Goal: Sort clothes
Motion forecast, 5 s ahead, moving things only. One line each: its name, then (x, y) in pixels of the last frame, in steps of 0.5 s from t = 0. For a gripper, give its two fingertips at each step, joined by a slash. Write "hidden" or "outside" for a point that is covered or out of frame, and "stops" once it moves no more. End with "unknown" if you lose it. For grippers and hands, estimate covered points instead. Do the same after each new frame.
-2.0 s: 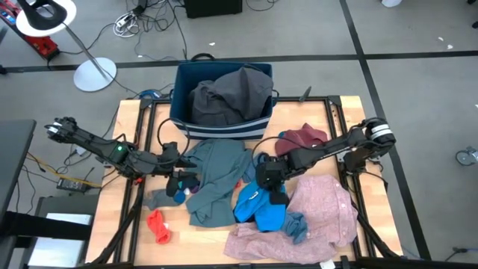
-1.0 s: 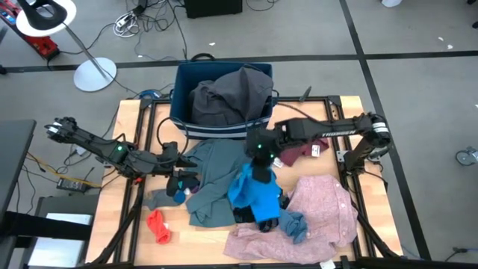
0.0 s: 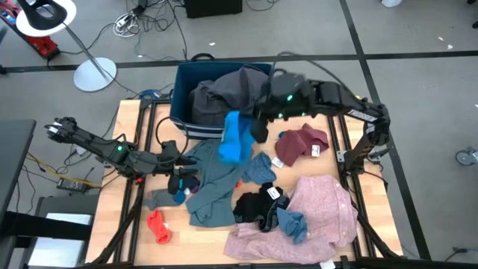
bright blue cap: (236, 137) (235, 102) (232, 89) (233, 104) (237, 108) stops
robot's left gripper: (197, 163)/(198, 171) (196, 163)/(198, 171) (197, 163)/(198, 171) (197, 163)/(198, 171) (197, 163)/(198, 171) (196, 162)/(198, 170) (196, 162)/(198, 170) (195, 169)/(196, 175) (193, 176)/(193, 180) (182, 172)/(184, 176) (185, 177)/(187, 181)
robot's right gripper: (238, 112)/(238, 112) (242, 49)/(242, 49) (220, 72)/(220, 72) (225, 101)/(225, 101) (229, 99)/(229, 99) (232, 85)/(237, 81) (248, 98)/(254, 92) (263, 124)/(269, 117) (277, 176)/(283, 168) (282, 190)/(288, 183) (287, 191)/(291, 185)

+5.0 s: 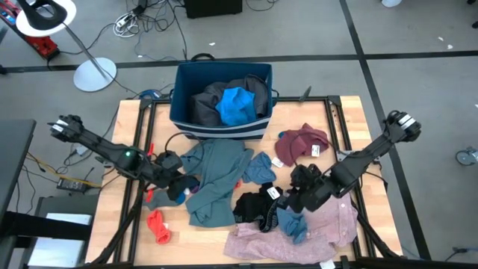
navy and purple socks: (190, 183) (190, 183) (190, 183) (190, 183) (190, 183) (190, 183) (191, 181) (192, 166) (200, 126) (207, 102) (213, 86)
robot's left gripper: (185, 177)/(187, 181) (188, 181)/(190, 185) (186, 177)/(188, 181) (187, 177)/(189, 181) (188, 181)/(191, 186) (187, 180)/(188, 183) (188, 177)/(188, 177) (185, 162)/(185, 162) (193, 122)/(193, 122) (195, 86)/(195, 86) (204, 77)/(206, 79)
robot's right gripper: (287, 191)/(291, 185) (289, 188)/(293, 183) (290, 188)/(293, 183) (287, 189)/(291, 184) (285, 190)/(289, 185) (284, 191)/(288, 186) (285, 190)/(288, 185) (288, 193)/(291, 186) (294, 183)/(295, 178) (289, 181)/(291, 177) (285, 174)/(287, 170)

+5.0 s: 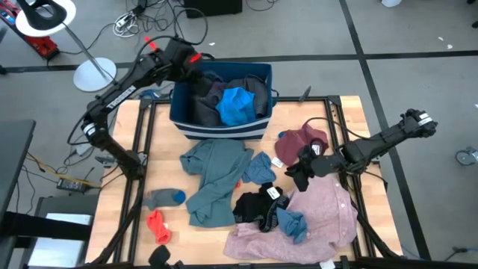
grey sock with blue toe: (164, 198) (164, 198) (164, 198) (164, 198) (164, 198) (165, 199) (168, 200) (171, 197) (173, 181) (190, 145) (199, 104)
robot's left gripper: (204, 77)/(206, 79) (202, 84)/(206, 88) (187, 116)/(190, 121) (181, 160)/(185, 164) (174, 187)/(179, 189) (165, 193)/(170, 195) (173, 199)/(174, 199) (176, 198)/(176, 198) (171, 177)/(171, 177) (183, 142)/(183, 142) (192, 102)/(192, 102)

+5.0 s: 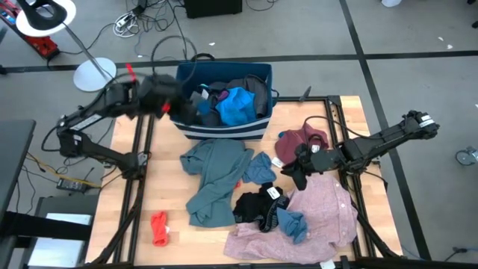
grey sock with blue toe: (199, 104) (211, 90) (213, 118) stops
maroon garment: (301, 143) (301, 143) (301, 143) (301, 143) (301, 143) (301, 143) (301, 144) (301, 146) (305, 145) (301, 132) (286, 114)
robot's left gripper: (192, 102)/(192, 102) (204, 87)/(204, 87) (201, 78)/(204, 82) (208, 100)/(210, 104) (215, 133)/(217, 138) (208, 163)/(211, 168) (200, 175)/(203, 179) stops
robot's right gripper: (281, 172)/(282, 169) (278, 164)/(280, 162) (277, 160)/(279, 157) (277, 156)/(279, 152) (290, 142)/(293, 136) (298, 137)/(307, 128) (294, 139)/(302, 132) (298, 147)/(304, 142) (305, 145)/(306, 145) (310, 124)/(310, 124) (289, 98)/(289, 98)

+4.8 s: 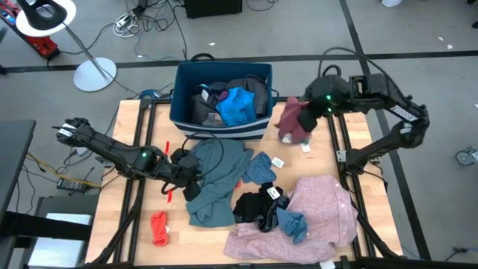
maroon garment: (295, 121) (273, 103) (248, 95) (226, 92) (220, 99) (222, 104) stops
robot's left gripper: (201, 173)/(203, 178) (199, 173)/(200, 178) (196, 166)/(197, 171) (191, 161)/(192, 166) (192, 159)/(192, 165) (195, 160)/(195, 165) (195, 161)/(195, 166) (198, 160)/(198, 166) (199, 160)/(200, 165) (201, 157)/(202, 162) (202, 154)/(204, 163)
robot's right gripper: (301, 109)/(301, 108) (260, 82)/(260, 82) (228, 67)/(228, 67) (214, 57)/(214, 57) (234, 92)/(234, 92) (233, 100)/(236, 99) (233, 98)/(241, 93) (262, 105)/(269, 99) (276, 133)/(282, 125) (278, 159)/(284, 150) (268, 187)/(274, 180)

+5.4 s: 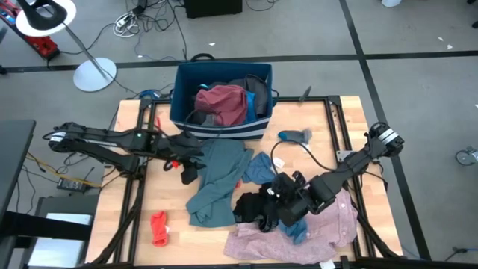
grey-green shirt: (215, 180) (215, 180) (217, 181) (220, 179) (233, 168) (245, 158) (251, 140) (247, 107) (233, 87) (227, 86) (223, 89)
robot's left gripper: (204, 155)/(206, 166) (208, 155)/(211, 166) (209, 159)/(212, 167) (218, 160)/(218, 161) (226, 149)/(226, 150) (228, 138)/(229, 139) (228, 113)/(228, 114) (218, 71)/(219, 72) (207, 53)/(208, 54) (200, 71)/(201, 72) (205, 95)/(206, 96)
robot's right gripper: (268, 196)/(274, 190) (267, 203)/(272, 197) (271, 207)/(275, 201) (283, 213)/(287, 207) (289, 218)/(292, 214) (297, 207)/(300, 202) (299, 204)/(301, 199) (298, 203)/(300, 199) (293, 194)/(296, 190) (289, 186)/(292, 183) (287, 186)/(290, 183)

